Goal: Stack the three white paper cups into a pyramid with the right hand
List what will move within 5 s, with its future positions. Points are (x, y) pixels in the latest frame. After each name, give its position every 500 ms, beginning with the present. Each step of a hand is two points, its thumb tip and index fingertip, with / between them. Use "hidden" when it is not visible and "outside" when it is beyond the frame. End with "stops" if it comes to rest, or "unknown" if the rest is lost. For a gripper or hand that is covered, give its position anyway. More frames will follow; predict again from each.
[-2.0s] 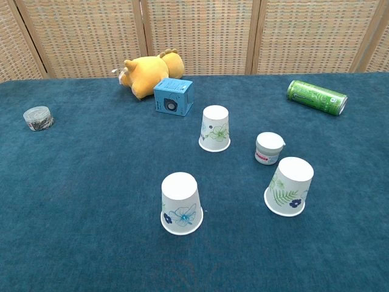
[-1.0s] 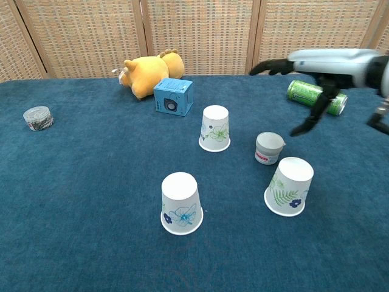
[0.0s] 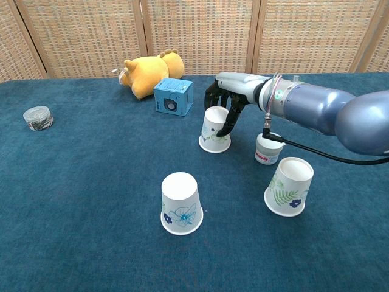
white paper cup with green flower: (215, 130) (207, 123) (235, 131) (259, 172) (249, 189) (235, 194) (221, 197) (213, 200) stops
white paper cup with blue flower: (181, 204) (181, 204) (181, 204) (181, 204) (181, 204) (181, 204) (177, 202) (161, 196) stops
five-fingered robot hand: (218, 135)/(206, 110) (210, 128)/(201, 103) (246, 141)/(224, 112) (272, 183)/(246, 156) (262, 200)/(235, 174) (245, 205)/(220, 180) (232, 208)/(199, 181) (232, 210)/(173, 162) (262, 186)/(198, 132) (309, 183)/(251, 134) (311, 191)/(262, 151)

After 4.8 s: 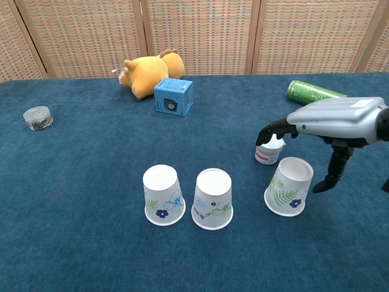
white paper cup with green fern: (289, 187) (289, 187) (286, 184) (275, 162) (216, 150) (192, 154) (183, 160) (186, 164) (182, 160) stops
five-fingered robot hand: (314, 191)/(258, 144) (305, 192)/(269, 162) (299, 187)/(273, 163) (291, 165)/(264, 139) (231, 154)/(199, 125) (203, 159)/(174, 132) (191, 165)/(164, 138) (196, 168)/(166, 143) (204, 170)/(134, 115) (226, 141)/(151, 74) outside

